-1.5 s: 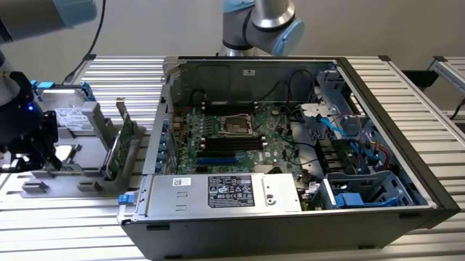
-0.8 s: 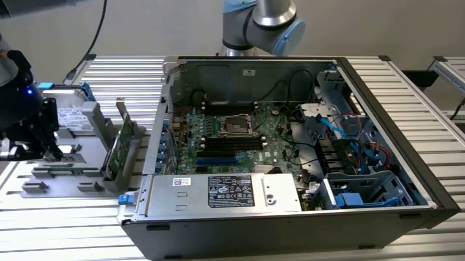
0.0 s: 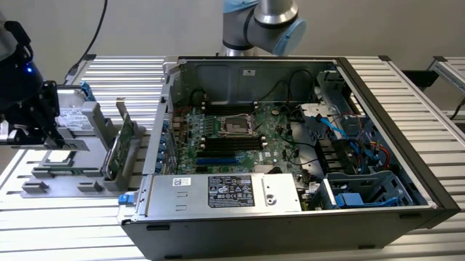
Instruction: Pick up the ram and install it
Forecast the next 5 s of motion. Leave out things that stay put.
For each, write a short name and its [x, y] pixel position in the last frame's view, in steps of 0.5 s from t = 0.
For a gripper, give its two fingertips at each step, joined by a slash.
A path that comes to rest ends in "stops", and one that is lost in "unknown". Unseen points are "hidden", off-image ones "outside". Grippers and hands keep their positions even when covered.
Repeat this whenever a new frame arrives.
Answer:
green RAM stick: [42, 145] [48, 140] [54, 136] [58, 131] [61, 125] [64, 119] [75, 117] [87, 115] [99, 113] [112, 111] [121, 106]
gripper: [56, 143]/[55, 145] [59, 135]/[58, 137] [65, 133]/[64, 135] [68, 131]/[67, 133] [69, 123]/[68, 125] [75, 117]/[74, 119] [86, 115]/[85, 116] [99, 113]/[99, 115] [112, 111]/[112, 113] [123, 109]/[123, 111] [133, 105]/[133, 107]

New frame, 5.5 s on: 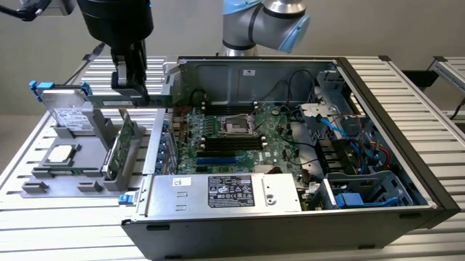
green RAM stick: [130, 102] [139, 98] [150, 94] [163, 90] [177, 88] [190, 88] [203, 88] [215, 88] [227, 88] [234, 88] [236, 90]
gripper: [142, 100]/[141, 102] [151, 96]/[150, 97] [161, 92]/[161, 93] [173, 89]/[173, 90] [186, 88]/[186, 89] [199, 87]/[199, 88] [211, 87]/[212, 88] [224, 87]/[224, 88] [236, 87]/[236, 88] [244, 87]/[244, 88] [243, 89]/[244, 90]

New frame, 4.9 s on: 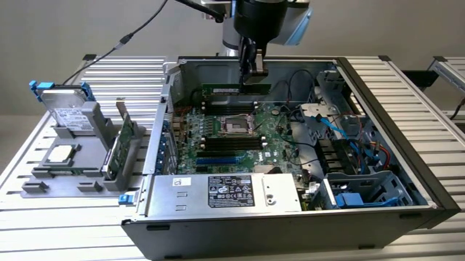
green RAM stick: [236, 89] [237, 92] [237, 95] [238, 97] [238, 97] [238, 97] [237, 99] [236, 102] [234, 104] [233, 107] [232, 110]
gripper: [244, 88]/[244, 90] [243, 91]/[244, 92] [245, 94]/[245, 95] [245, 96]/[245, 98] [245, 96]/[246, 98] [245, 96]/[246, 98] [245, 98]/[245, 99] [242, 101]/[243, 102] [240, 104]/[240, 106] [239, 107]/[239, 108] [239, 109]/[239, 110]

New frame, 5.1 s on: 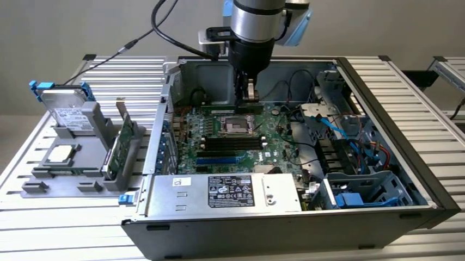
green RAM stick: [232, 110] [232, 113] [233, 116] [233, 119] [233, 122] [233, 125] [235, 128] [235, 131] [235, 133] stops
gripper: [239, 109]/[239, 110] [239, 112]/[239, 113] [239, 115]/[239, 116] [239, 118]/[239, 119] [239, 121]/[239, 123] [239, 124]/[239, 126] [241, 127]/[241, 128] [242, 130]/[242, 131] [242, 132]/[242, 133] [241, 133]/[241, 134] [241, 136]/[241, 137]

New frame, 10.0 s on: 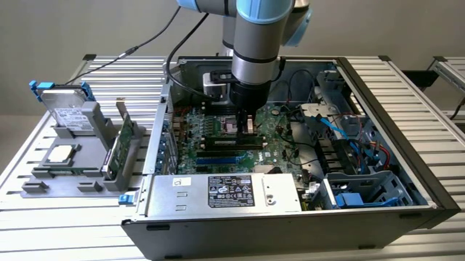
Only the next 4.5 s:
gripper: [240, 140]/[241, 142] [240, 141]/[241, 142] [240, 141]/[241, 142] [240, 141]/[240, 143] [240, 141]/[241, 143] [239, 137]/[241, 147] [239, 133]/[242, 145] [239, 129]/[242, 140] [240, 131]/[241, 138] [241, 134]/[241, 134]

